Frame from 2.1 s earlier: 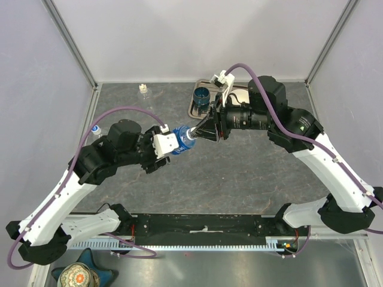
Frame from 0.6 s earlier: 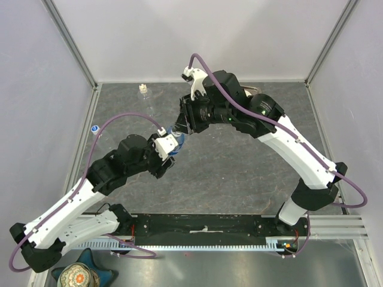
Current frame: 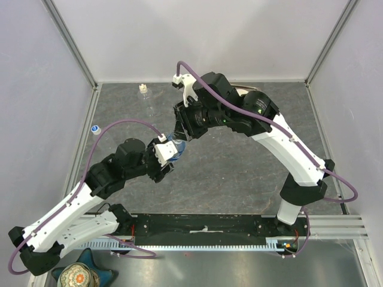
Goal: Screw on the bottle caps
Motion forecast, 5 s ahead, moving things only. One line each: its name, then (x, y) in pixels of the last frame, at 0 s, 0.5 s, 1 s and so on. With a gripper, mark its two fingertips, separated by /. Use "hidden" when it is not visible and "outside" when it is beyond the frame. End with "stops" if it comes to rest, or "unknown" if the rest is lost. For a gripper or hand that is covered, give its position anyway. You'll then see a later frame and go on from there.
blue-labelled plastic bottle: (174, 149) (177, 149) (177, 147) (177, 146) (178, 145) (178, 145) (177, 148) (177, 150) (184, 149) (189, 148) (188, 149)
robot's left gripper: (166, 154)/(174, 168) (171, 150)/(178, 165) (171, 147)/(180, 162) (169, 144)/(179, 158) (170, 144)/(180, 158) (171, 145)/(181, 158) (165, 154)/(175, 164) (161, 158)/(171, 169) (182, 150)/(188, 165) (186, 161)/(188, 176) (184, 163)/(185, 178)
robot's right gripper: (173, 138)/(179, 134) (164, 140)/(177, 131) (165, 137)/(176, 130) (164, 132)/(173, 127) (167, 131)/(176, 126) (168, 133)/(178, 127) (181, 131)/(184, 129) (179, 139)/(184, 137) (203, 111)/(208, 107) (179, 126)/(182, 121) (186, 127)/(189, 122)

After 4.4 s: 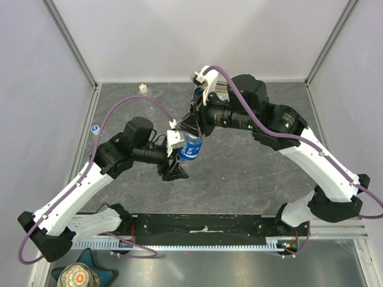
blue-labelled plastic bottle: (190, 148) (188, 149) (186, 151) (185, 150) (184, 149) (180, 148) (178, 148) (178, 149) (178, 150) (178, 148) (178, 144)
robot's right gripper: (179, 126)/(183, 121) (185, 127)/(188, 122) (180, 130)/(184, 125) (183, 131)/(186, 126) (182, 131)/(185, 126) (176, 130)/(180, 125) (172, 129)/(175, 124) (170, 131)/(173, 126) (169, 134)/(173, 127) (169, 134)/(173, 127) (166, 131)/(172, 122)

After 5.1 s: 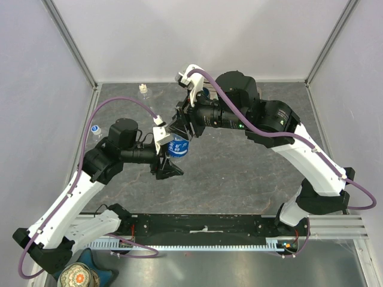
blue-labelled plastic bottle: (178, 143) (176, 141) (174, 137) (172, 133) (172, 132) (171, 134) stops
robot's left gripper: (180, 157)/(183, 171) (180, 154)/(184, 168) (179, 154)/(184, 168) (179, 149)/(184, 163) (179, 147)/(183, 162) (184, 151)/(184, 167) (185, 155)/(184, 172) stops
robot's right gripper: (166, 130)/(173, 120) (165, 131)/(175, 117) (163, 135)/(175, 117) (167, 133)/(182, 112) (186, 125)/(201, 104) (194, 141)/(197, 110) (173, 129)/(174, 98) (166, 127)/(166, 102) (164, 126)/(163, 106) (164, 123)/(163, 109) (164, 121)/(163, 108)

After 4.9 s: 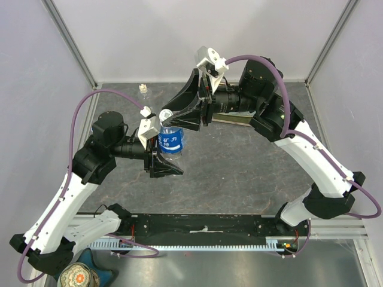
blue-labelled plastic bottle: (171, 136) (170, 137) (169, 137) (169, 137) (169, 135) (171, 133) (171, 129) (169, 127) stops
white bottle cap: (166, 115) (165, 116) (163, 116) (163, 116) (163, 115) (167, 113) (169, 110) (168, 109) (166, 108) stops
robot's left gripper: (184, 154)/(183, 171) (184, 155)/(183, 172) (183, 155)/(183, 172) (183, 155)/(182, 172) (181, 151)/(183, 167) (178, 145)/(182, 162) (177, 143)/(181, 158) stops
robot's right gripper: (164, 122)/(163, 108) (163, 119)/(162, 107) (163, 119)/(162, 107) (163, 119)/(163, 111) (164, 119)/(163, 111) (168, 117)/(168, 110) (169, 113)/(170, 106) (170, 110)/(171, 103) (166, 110)/(167, 103) stops

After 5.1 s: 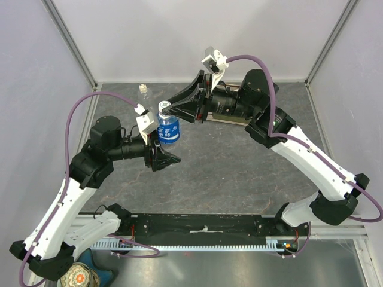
blue-labelled plastic bottle: (168, 127) (169, 129) (169, 131) (169, 131) (165, 121) (164, 123) (168, 143) (171, 158) (172, 163) (172, 167) (171, 170)
white bottle cap: (165, 107) (167, 109) (168, 111) (169, 112) (172, 111) (174, 115) (180, 127) (183, 141) (182, 150) (183, 155) (185, 155)
robot's left gripper: (175, 144)/(180, 158) (174, 145)/(180, 159) (173, 147)/(179, 161) (172, 149)/(178, 163) (168, 138)/(177, 150) (167, 135)/(176, 146) (167, 151)/(173, 166) (164, 164)/(168, 180) (162, 172)/(166, 187) (162, 173)/(165, 189) (162, 174)/(164, 190)
robot's right gripper: (164, 109)/(166, 102) (166, 112)/(167, 105) (168, 115)/(169, 108) (168, 116)/(169, 110) (173, 115)/(176, 110) (171, 111)/(174, 106) (182, 123)/(184, 117) (189, 147)/(191, 141) (194, 153)/(195, 147) (186, 160)/(187, 153) (189, 157)/(190, 151)

